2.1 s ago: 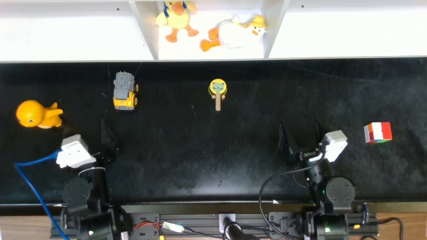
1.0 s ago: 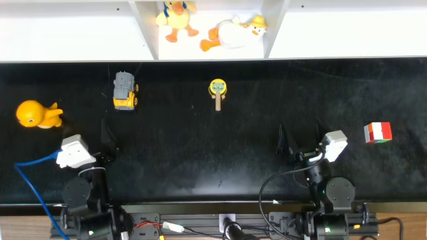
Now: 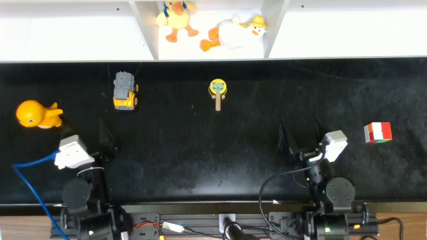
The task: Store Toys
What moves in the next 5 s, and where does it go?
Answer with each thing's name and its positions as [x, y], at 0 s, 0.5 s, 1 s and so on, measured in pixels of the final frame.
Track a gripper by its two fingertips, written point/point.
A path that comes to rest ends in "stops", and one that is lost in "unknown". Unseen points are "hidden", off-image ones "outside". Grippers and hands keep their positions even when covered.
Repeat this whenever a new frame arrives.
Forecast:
orange dinosaur toy: [39, 115] [39, 115] [39, 115] [39, 115] [39, 115] [39, 115] [39, 115] [38, 114] [38, 113] [32, 74] [29, 46]
robot's left gripper: [64, 133]/[99, 120] [73, 136]/[106, 125] [11, 133]/[51, 110] outside/[2, 113] outside/[27, 116] [4, 124]/[40, 119] [6, 119]/[40, 115] [16, 115]/[42, 112] [25, 114]/[34, 112] [19, 76]/[25, 75] [18, 50]/[23, 50]

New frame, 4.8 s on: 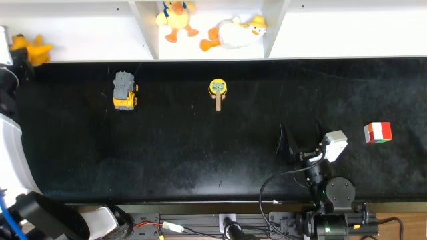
orange dinosaur toy: [29, 51] [29, 40] [39, 39] [37, 35] stops
robot's left gripper: [16, 51]/[22, 50] [16, 38]/[21, 37] [30, 36]/[33, 36] [27, 34]/[31, 33] [27, 30]/[31, 30] [21, 30]/[43, 27] [17, 33]/[51, 28] [12, 45]/[49, 38] [35, 90]/[72, 82] [104, 103]/[136, 104] [106, 100]/[138, 100]

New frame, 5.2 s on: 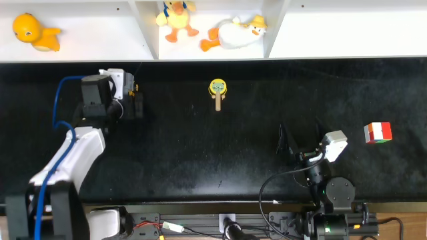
grey and yellow toy truck: [125, 91] [125, 91] [125, 93] [120, 69] [115, 45] [116, 36] stops
robot's left gripper: [109, 97]/[140, 97] [117, 96]/[136, 96] [117, 100]/[135, 100] [103, 74]/[124, 74] [105, 46]/[125, 46] [106, 41]/[126, 41] [101, 47]/[133, 47] [80, 84]/[119, 82] [85, 134]/[122, 128] [85, 134]/[122, 128] [93, 125]/[128, 122]

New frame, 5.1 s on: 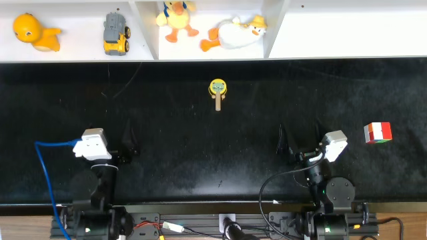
robot's right gripper: [282, 123]/[314, 118] [282, 123]/[314, 118] [282, 123]/[314, 118] [282, 123]/[314, 118] [276, 126]/[306, 118] [273, 120]/[305, 113] [229, 111]/[261, 94] [204, 113]/[234, 102] [204, 106]/[235, 102] [208, 105]/[229, 104] [211, 104]/[226, 103]

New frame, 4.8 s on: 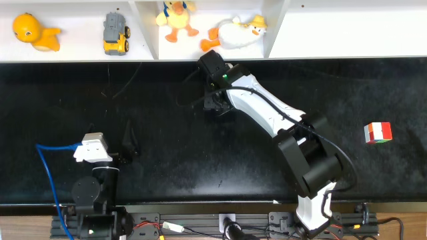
yellow rattle drum: hidden hidden hidden hidden [241, 108] [290, 118] [323, 78] [327, 49] [324, 37] [324, 31] [323, 26]
robot's right gripper: [210, 104]/[227, 103] [211, 104]/[226, 104] [215, 104]/[222, 104] [220, 118]/[224, 118] [233, 124]/[238, 123] [290, 131]/[296, 131] [326, 89]/[331, 89] [319, 64]/[323, 63] [318, 45]/[322, 45] [316, 40]/[320, 40] [312, 40]/[322, 40]

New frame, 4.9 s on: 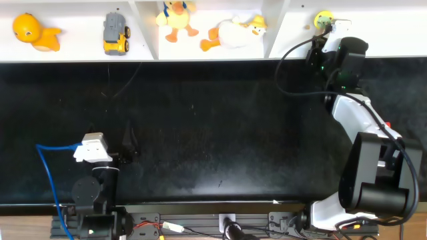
robot's right gripper: [315, 39]/[319, 39] [301, 43]/[332, 43] [333, 75]/[365, 90] [360, 103]/[377, 136] [374, 112]/[383, 148] [390, 129]/[401, 162] [391, 124]/[403, 156] [384, 116]/[395, 147] [371, 122]/[383, 151] [373, 126]/[383, 150] [376, 129]/[382, 145]

